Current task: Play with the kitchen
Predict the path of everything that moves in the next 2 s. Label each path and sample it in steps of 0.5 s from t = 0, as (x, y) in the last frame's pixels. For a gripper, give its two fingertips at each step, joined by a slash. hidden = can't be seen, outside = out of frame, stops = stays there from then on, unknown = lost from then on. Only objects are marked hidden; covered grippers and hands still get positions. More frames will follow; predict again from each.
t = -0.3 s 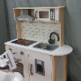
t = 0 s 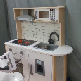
gripper: (16, 54)/(18, 61) (16, 55)/(18, 62) (16, 56)/(18, 62) (17, 56)/(18, 62) (18, 56)/(19, 62)

